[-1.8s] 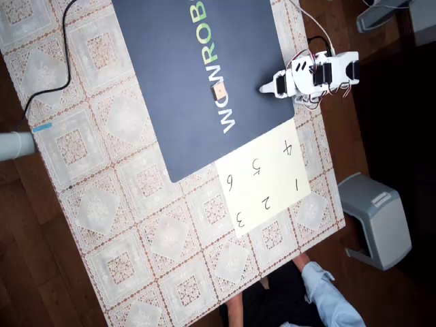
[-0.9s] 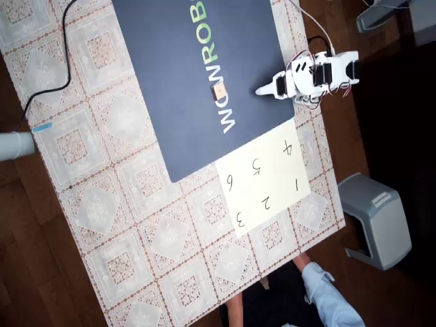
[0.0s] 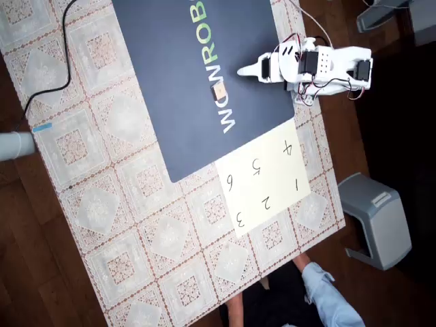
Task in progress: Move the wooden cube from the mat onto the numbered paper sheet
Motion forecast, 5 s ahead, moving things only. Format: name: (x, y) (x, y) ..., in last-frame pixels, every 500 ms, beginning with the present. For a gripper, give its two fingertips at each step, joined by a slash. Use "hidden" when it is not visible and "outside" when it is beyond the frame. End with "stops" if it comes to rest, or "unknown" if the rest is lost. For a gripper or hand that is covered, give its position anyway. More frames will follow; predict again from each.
wooden cube: (219, 91) (219, 91) (219, 91) (219, 92) (219, 92) (238, 129) (257, 166) (282, 201) (298, 195) (293, 184) (294, 183)
gripper: (247, 72)/(239, 72) (234, 89)/(223, 91) (229, 92)/(217, 92) (227, 88)/(215, 88) (224, 88)/(213, 89) (224, 89)/(218, 90) (234, 124)/(228, 127) (283, 198)/(282, 206) (303, 193)/(303, 201) (290, 179)/(289, 186) (297, 182)/(296, 190)

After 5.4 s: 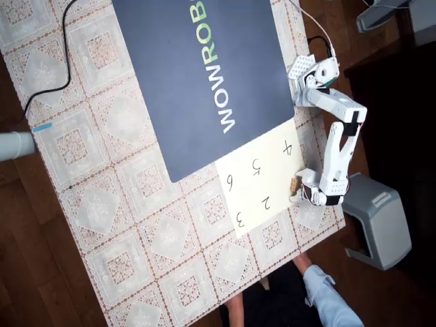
gripper: (295, 179)/(292, 194) (297, 186)/(292, 209) (297, 187)/(292, 209) (263, 115)/(262, 115) (263, 88)/(262, 88) (262, 83)/(262, 83) stops

